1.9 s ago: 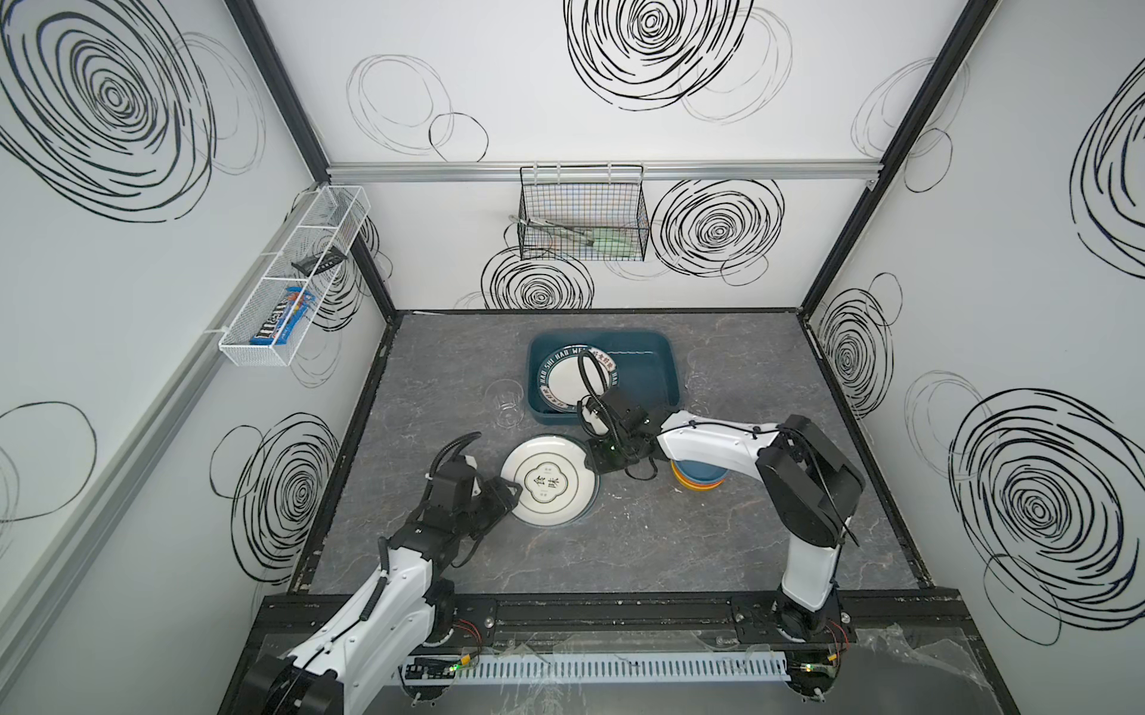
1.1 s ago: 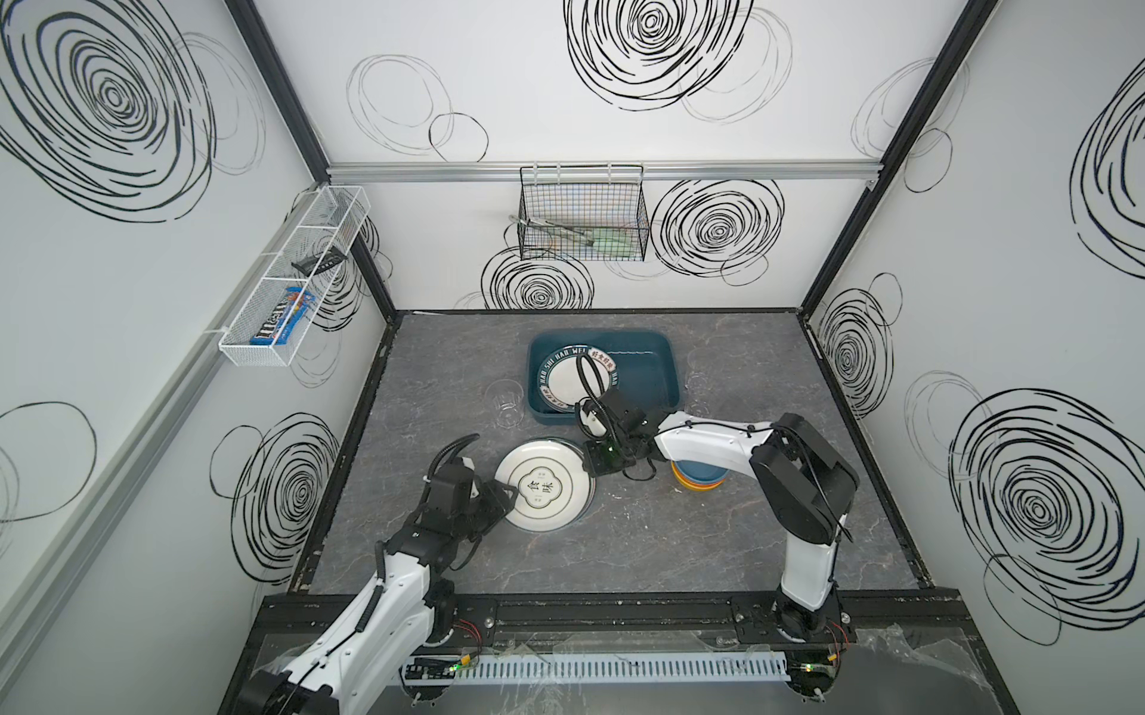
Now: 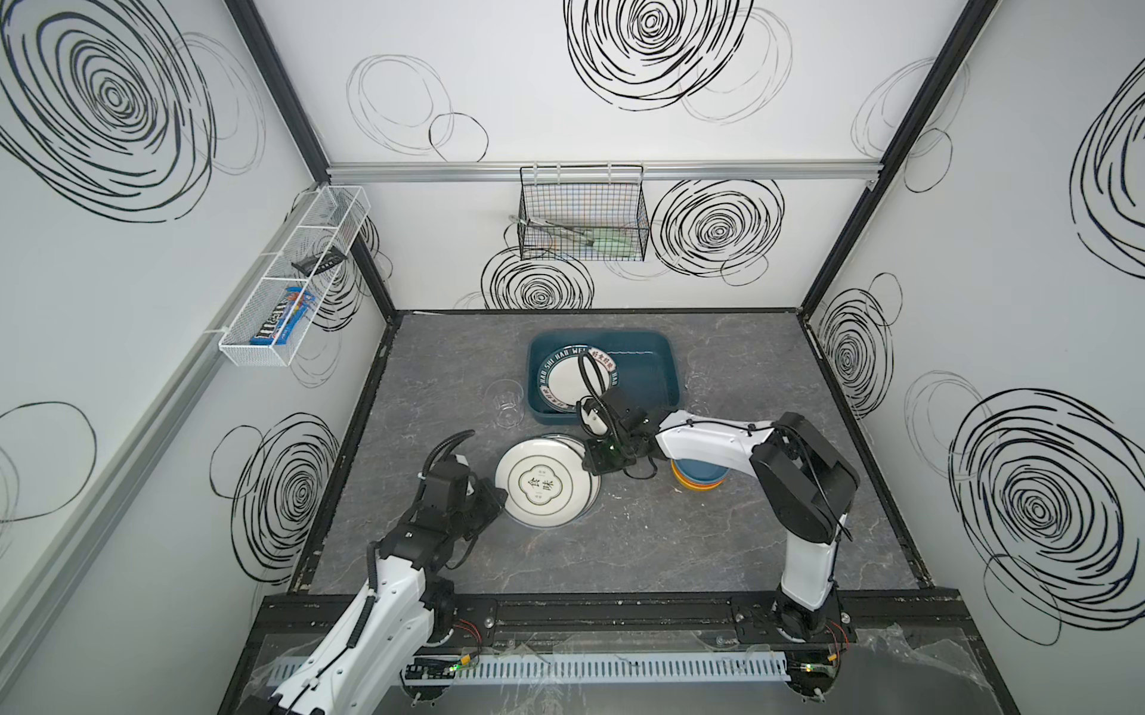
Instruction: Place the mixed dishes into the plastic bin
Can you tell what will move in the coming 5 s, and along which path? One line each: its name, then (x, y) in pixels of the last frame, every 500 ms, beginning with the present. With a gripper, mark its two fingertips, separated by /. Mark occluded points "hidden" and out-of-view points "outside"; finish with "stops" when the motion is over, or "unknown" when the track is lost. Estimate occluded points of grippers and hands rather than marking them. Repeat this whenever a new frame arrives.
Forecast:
white plate with black motif: (544, 481) (547, 472) (564, 463) (581, 457) (585, 452) (585, 451) (588, 446) (596, 416) (598, 390) (594, 375) (589, 374)
left gripper: (508, 492)/(506, 499) (512, 483)/(510, 490) (527, 471)/(524, 479) (541, 462)/(538, 469) (546, 458)/(542, 465) (546, 458)/(542, 465) (546, 445)/(541, 462) (540, 440)/(532, 461) (538, 443)/(528, 464) stops
right gripper: (581, 463)/(585, 472) (585, 443)/(589, 454) (614, 432)/(620, 444) (624, 426)/(632, 438) (621, 430)/(626, 437) (622, 432)/(626, 439) (624, 428)/(628, 434) (632, 406)/(635, 411) (632, 384)/(635, 389) (627, 369)/(630, 375) (619, 367)/(623, 372)

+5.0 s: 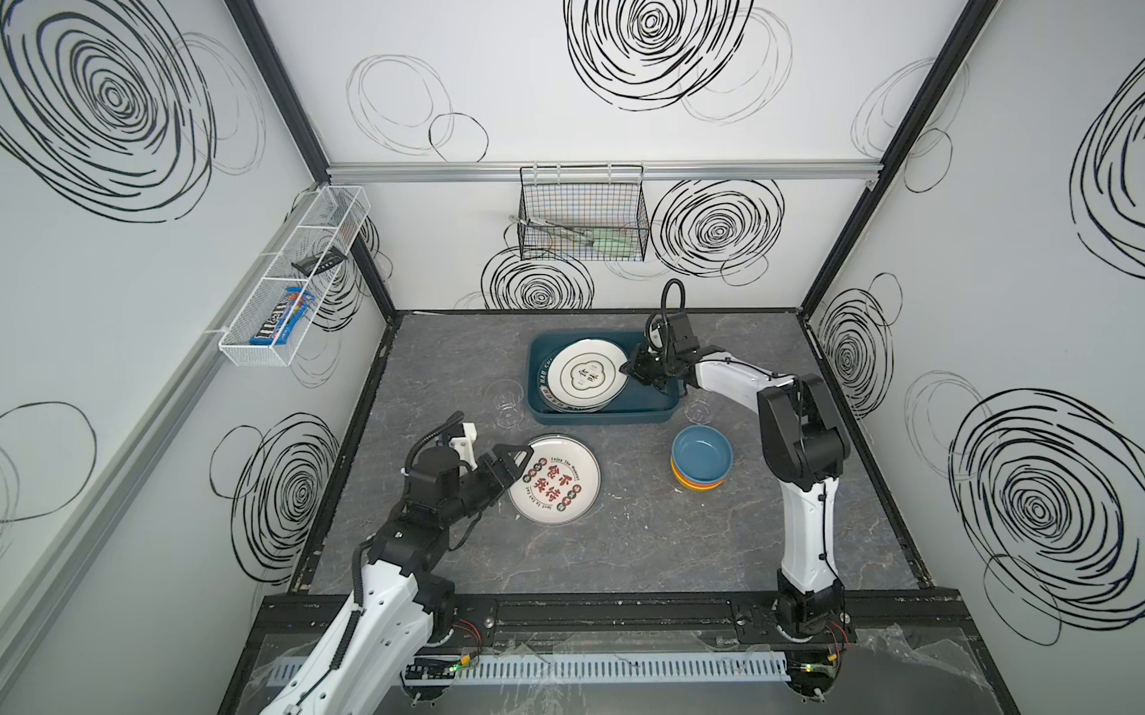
left gripper: (533, 447)/(524, 467) (533, 447)/(524, 467) (533, 447)/(524, 467) (533, 449)/(524, 468) (533, 450)/(523, 469) (533, 451)/(522, 470) (532, 454)/(522, 472) (528, 459)/(521, 477) (525, 466)/(519, 482) (521, 481)/(515, 495) (521, 489)/(516, 500)
right gripper: (619, 366)/(623, 372) (615, 366)/(619, 372) (612, 366)/(615, 372) (612, 367)/(616, 372) (613, 368)/(617, 376) (614, 370)/(619, 379) (620, 367)/(625, 377) (624, 382)/(631, 393) (607, 432)/(616, 443) (597, 455)/(606, 465) (596, 458)/(605, 467)

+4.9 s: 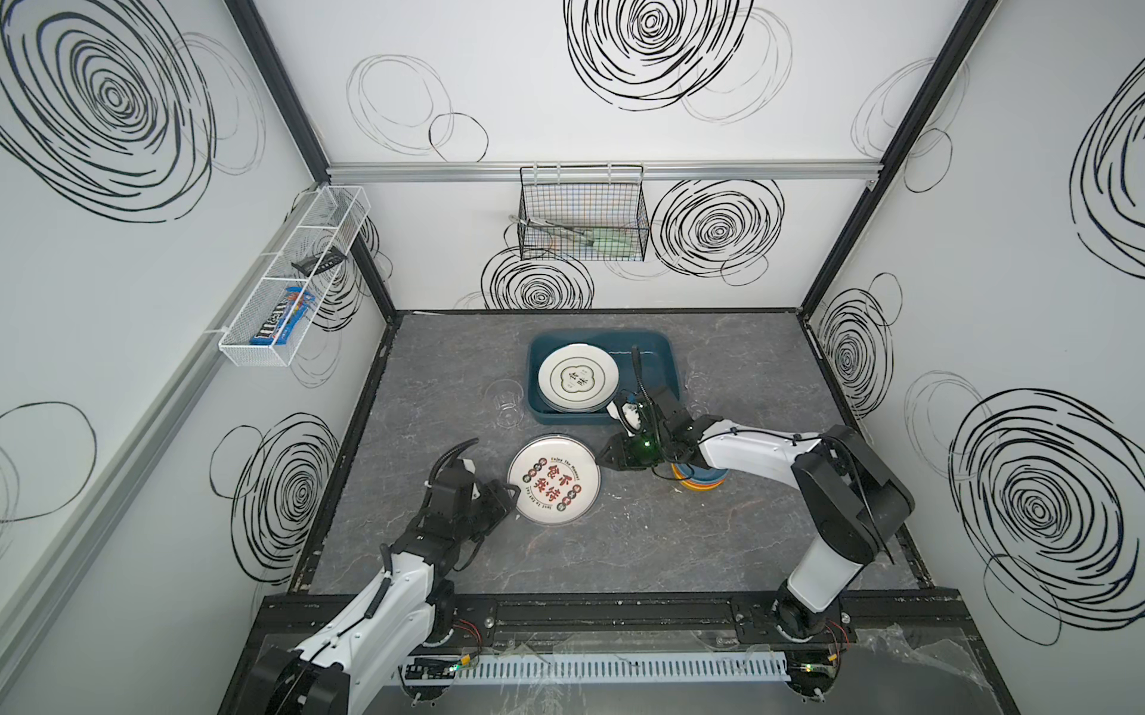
white plate with red characters: (553, 477) (553, 477) (555, 473) (556, 469) (563, 457) (570, 446) (572, 441) (582, 412) (594, 381) (597, 367) (591, 367)
left gripper: (521, 488)/(515, 500) (521, 492)/(517, 499) (521, 486)/(517, 494) (521, 481)/(517, 488) (527, 467)/(524, 475) (531, 457)/(528, 464) (534, 451)/(529, 461) (532, 442)/(524, 459) stops
right gripper: (596, 458)/(605, 467) (596, 458)/(605, 467) (603, 446)/(612, 456) (610, 435)/(619, 446) (617, 428)/(624, 440) (611, 431)/(616, 438) (610, 426)/(615, 432) (620, 402)/(624, 408) (631, 376)/(634, 381) (631, 363)/(634, 368) (624, 361)/(627, 367)

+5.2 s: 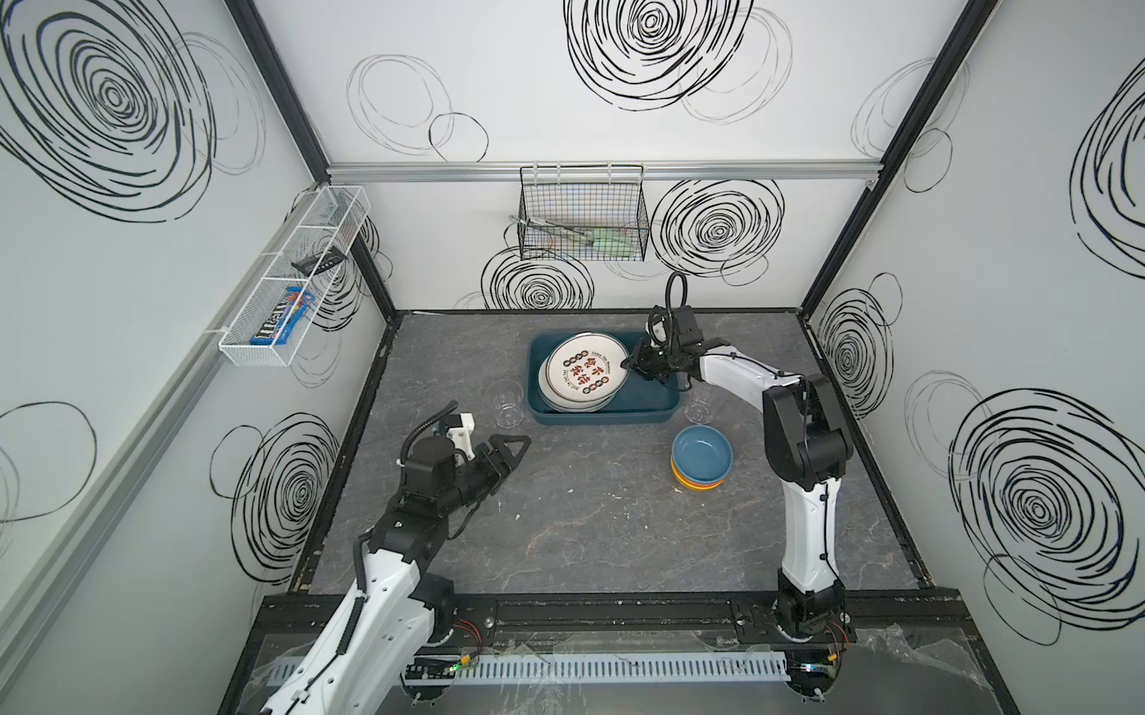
left gripper: (531, 438)/(519, 459) (531, 438)/(519, 459) (531, 439)/(519, 460) (531, 440)/(519, 462) (531, 442)/(519, 464) (531, 443)/(519, 465) (532, 444)/(520, 465) (537, 447)/(526, 469) (558, 449)/(546, 470) (592, 458)/(581, 476) (615, 464)/(606, 480)
right gripper: (621, 363)/(624, 368) (617, 363)/(621, 368) (615, 363)/(618, 369) (613, 365)/(617, 370) (612, 366)/(617, 372) (614, 368)/(619, 376) (614, 369)/(620, 378) (621, 372)/(626, 381) (637, 383)/(644, 393) (673, 405)/(680, 417) (716, 424)/(721, 438)

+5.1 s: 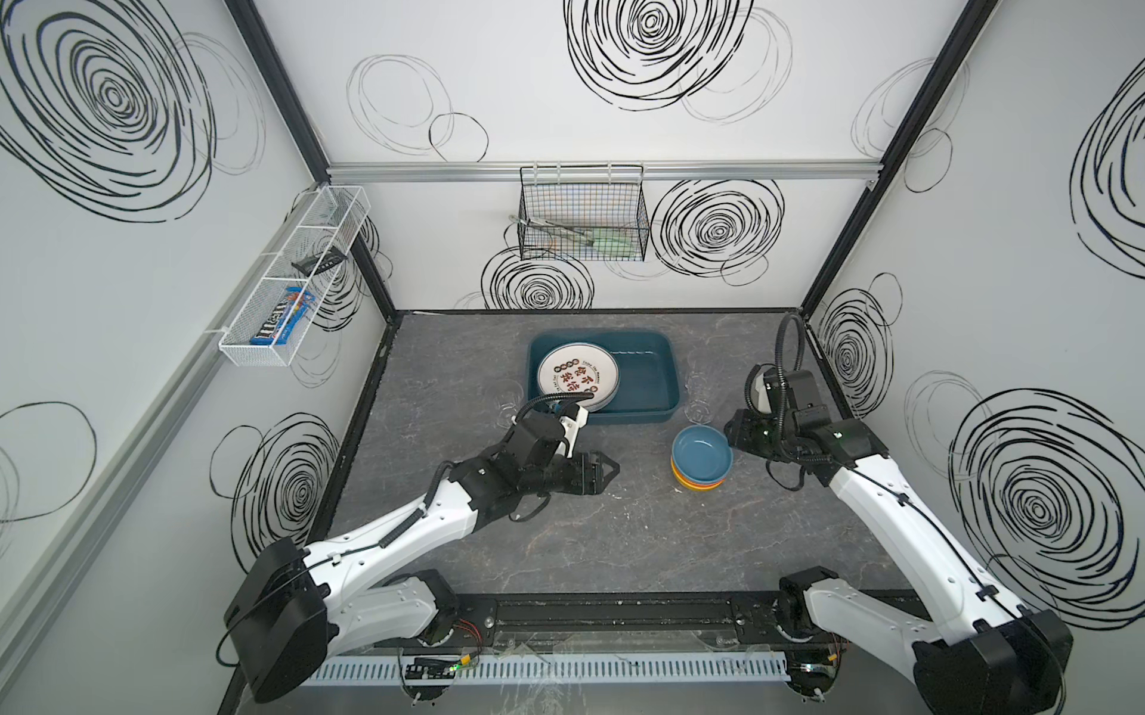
blue bowl: (701, 454) (701, 454) (702, 454) (703, 453) (703, 446) (689, 424) (671, 400) (656, 373) (652, 353) (645, 352) (642, 354)
left gripper: (619, 465)/(610, 481) (626, 467)/(615, 484) (626, 466)/(615, 484) (626, 465)/(615, 483) (623, 464)/(613, 482) (603, 454)/(592, 474) (584, 443)/(573, 465) (578, 444)/(569, 465) stops
right gripper: (725, 427)/(730, 442) (725, 449)/(730, 461) (722, 456)/(728, 465) (723, 458)/(728, 464) (721, 451)/(726, 456) (708, 429)/(713, 435) (690, 403)/(696, 409) (673, 374)/(678, 380) (666, 355)/(671, 360) (658, 353)/(663, 358) (654, 354)/(659, 359)

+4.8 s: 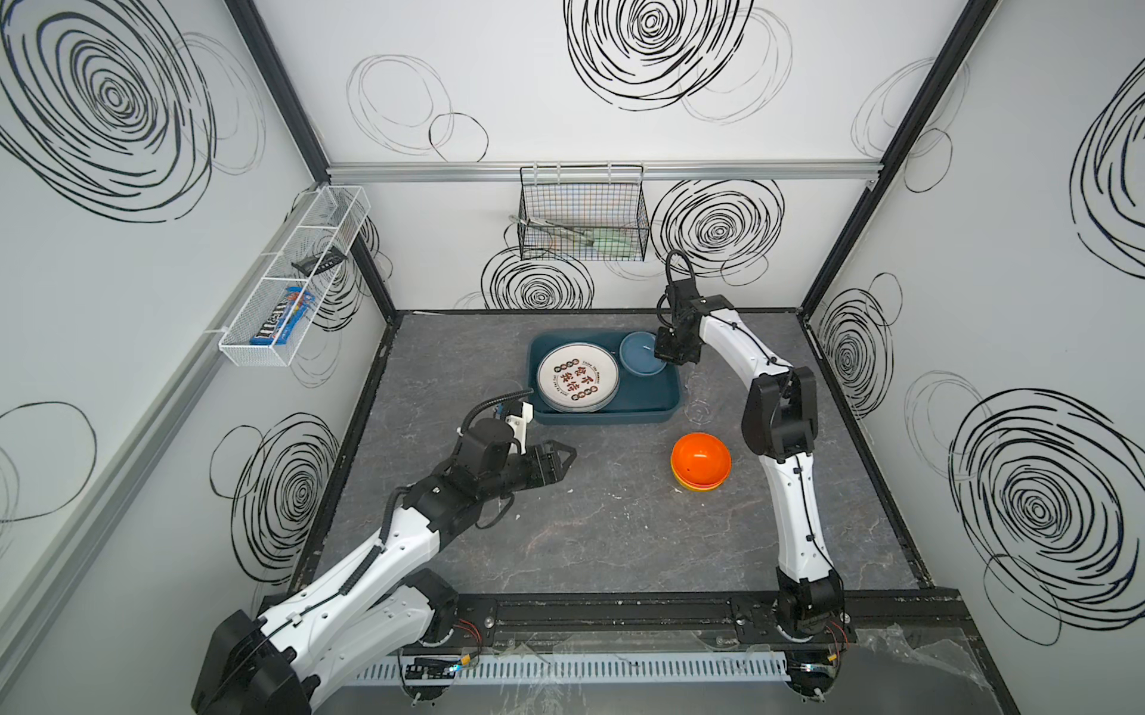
left gripper: (576, 449)/(567, 468) (576, 449)/(567, 468) (576, 452)/(565, 472) (576, 452)/(565, 472) (577, 452)/(567, 472) (587, 454)/(576, 473) (613, 456)/(602, 474) (644, 468)/(632, 484) stops
right gripper: (655, 354)/(660, 359) (653, 354)/(658, 359) (649, 357)/(655, 363) (649, 354)/(659, 360) (658, 345)/(669, 352) (670, 371)/(679, 382) (697, 407)/(706, 419) (724, 438)/(732, 451) (727, 456)/(735, 466) stops

